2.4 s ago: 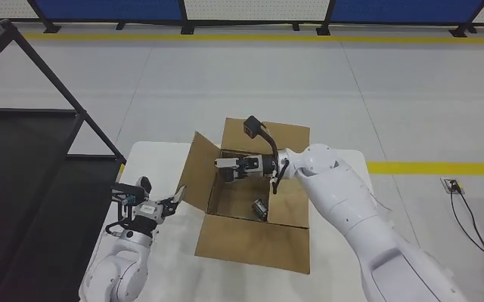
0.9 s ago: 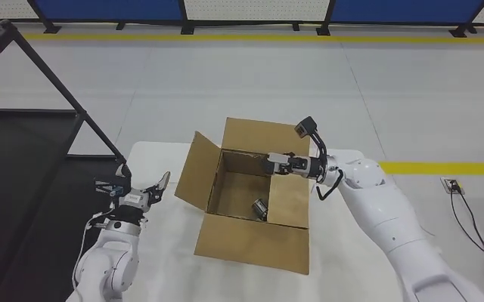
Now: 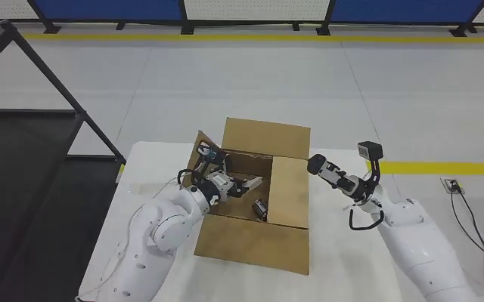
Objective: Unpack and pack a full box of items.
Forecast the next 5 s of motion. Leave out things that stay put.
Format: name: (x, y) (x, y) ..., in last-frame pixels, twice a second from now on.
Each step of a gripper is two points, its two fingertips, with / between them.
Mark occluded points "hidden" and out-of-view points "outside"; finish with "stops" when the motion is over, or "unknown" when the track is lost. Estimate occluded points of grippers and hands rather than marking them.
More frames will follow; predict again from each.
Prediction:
robot's left gripper: (228, 158)/(263, 181) (231, 165)/(264, 183) (228, 171)/(254, 176) (250, 181)/(274, 185) (265, 183)/(286, 184) (273, 179)/(293, 181) (294, 168)/(316, 177) (314, 174)/(341, 186) (319, 189)/(352, 206) (323, 180)/(356, 195) (288, 120)/(315, 135)
robot's right gripper: (322, 172)/(310, 160) (320, 174)/(308, 161) (346, 178)/(331, 161) (364, 186)/(347, 166) (368, 192)/(351, 169) (370, 195)/(354, 171) (401, 188)/(378, 164) (449, 193)/(418, 169) (466, 199)/(431, 175) (463, 195)/(427, 173) (429, 190)/(401, 165)

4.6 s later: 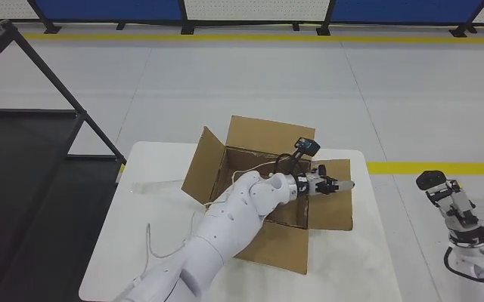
small metal part: hidden hidden (263, 208) (263, 208) (263, 208) (263, 208) (263, 208) (263, 208) (263, 208) (262, 204) (256, 188)
robot's left gripper: (322, 171)/(355, 186) (272, 110)/(298, 125) (147, 147)/(173, 166) (125, 160)/(146, 177) (115, 163)/(131, 173) (106, 178)/(115, 181) stops
robot's right gripper: (462, 194)/(426, 172) (407, 187)/(384, 163) (286, 180)/(300, 159) (264, 190)/(283, 167) (252, 197)/(277, 172) (246, 204)/(275, 179) (248, 216)/(276, 191) (247, 213)/(276, 190) (253, 214)/(270, 201) (255, 206)/(265, 199) (249, 192)/(258, 185)

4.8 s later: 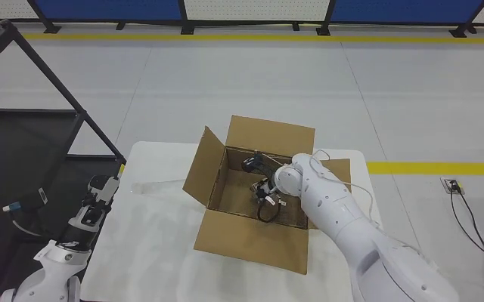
small metal part: (258, 192) (253, 182) (268, 190) (317, 188) (367, 186) (369, 200) (358, 209) (356, 213) (355, 214) hidden hidden
robot's right gripper: (253, 196)/(262, 188) (247, 186)/(257, 179) (260, 192)/(273, 184) (263, 184)/(276, 177) (355, 178)/(369, 176) (370, 199)/(380, 196) (350, 207)/(358, 205) (344, 213)/(353, 212) (339, 215)/(353, 212) (339, 214)/(358, 209) (354, 188)/(380, 186)

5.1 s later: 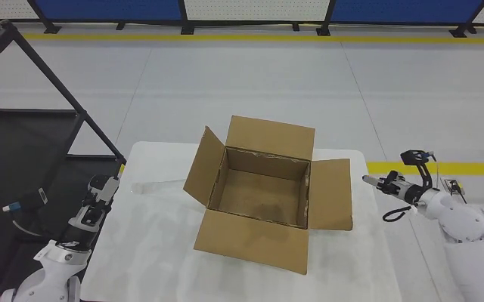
robot's left gripper: (106, 178)/(115, 181) (99, 179)/(107, 180) (87, 182)/(94, 181) stops
robot's right gripper: (362, 178)/(391, 177) (332, 176)/(367, 158) (266, 182)/(301, 159) (254, 190)/(286, 164) (259, 174)/(295, 154) (343, 173)/(386, 175) (303, 185)/(343, 169) (249, 196)/(282, 170) (244, 197)/(279, 174) (237, 197)/(277, 180) (232, 190)/(272, 177)

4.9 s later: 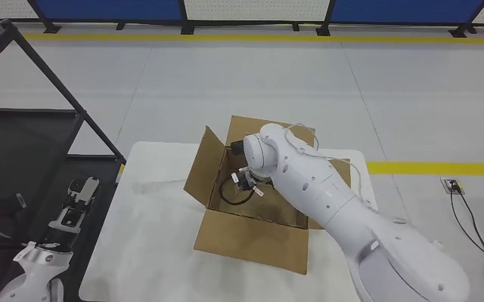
cardboard box: (262, 193) (262, 193) (262, 193) (263, 196) (263, 199) (262, 202) (262, 202) (262, 202) (260, 202) (253, 203) (253, 203)
small metal part: hidden (360, 214) (358, 214) hidden hidden hidden (355, 216) (360, 214) (357, 215) (348, 218) (343, 220)
robot's right gripper: (233, 192)/(274, 180) (229, 192)/(263, 174) (234, 204)/(263, 183) (246, 227)/(265, 195) (252, 239)/(270, 206) (251, 232)/(273, 201) (254, 231)/(282, 206) (251, 228)/(281, 205) (247, 225)/(279, 210) (243, 219)/(275, 205) (243, 219)/(275, 205)

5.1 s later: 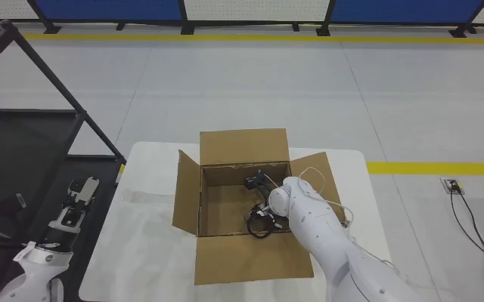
cardboard box: (253, 203) (259, 199) (266, 197) (265, 198) (265, 198) (264, 201) (263, 205) (264, 207) (259, 192) stops
small metal part: (343, 220) (343, 220) (352, 219) (357, 216) (355, 217) (348, 220) hidden hidden (345, 218) (355, 215) (358, 214)
robot's left gripper: (87, 182)/(94, 181) (96, 183)/(108, 183) (102, 184)/(116, 184) (107, 183)/(123, 183) (107, 183)/(122, 183) (110, 184)/(126, 183) (111, 183)/(127, 182) (113, 182)/(129, 181) (111, 181)/(126, 179) (103, 180)/(118, 177) (101, 181)/(116, 178)
robot's right gripper: (243, 219)/(275, 205) (238, 207)/(266, 189) (242, 206)/(267, 184) (242, 209)/(266, 186) (242, 209)/(266, 186) (235, 209)/(257, 180) (228, 204)/(251, 173) (221, 200)/(246, 168) (222, 204)/(249, 169) (229, 202)/(258, 168) (232, 202)/(261, 169)

